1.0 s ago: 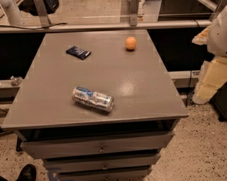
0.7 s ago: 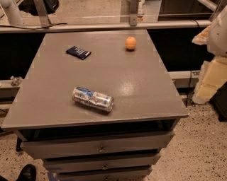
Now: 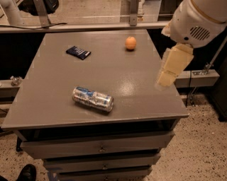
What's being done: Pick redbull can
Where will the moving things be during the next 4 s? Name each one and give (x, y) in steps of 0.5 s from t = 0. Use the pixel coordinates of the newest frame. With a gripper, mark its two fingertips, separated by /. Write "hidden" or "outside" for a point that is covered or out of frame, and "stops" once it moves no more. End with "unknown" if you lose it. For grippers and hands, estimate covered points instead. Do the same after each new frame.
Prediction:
silver and blue Red Bull can: (93, 99) (93, 99) (93, 99) (93, 99) (93, 99) (93, 100) (93, 101) (99, 84) (104, 62)
robot gripper: (161, 87)/(163, 33) (118, 86)/(131, 35) (90, 97)/(106, 49) (73, 109)/(91, 63) (66, 116)/(86, 74) (69, 116)/(85, 82) (76, 108)/(84, 90) (82, 88)/(91, 72) (87, 63)/(97, 48)

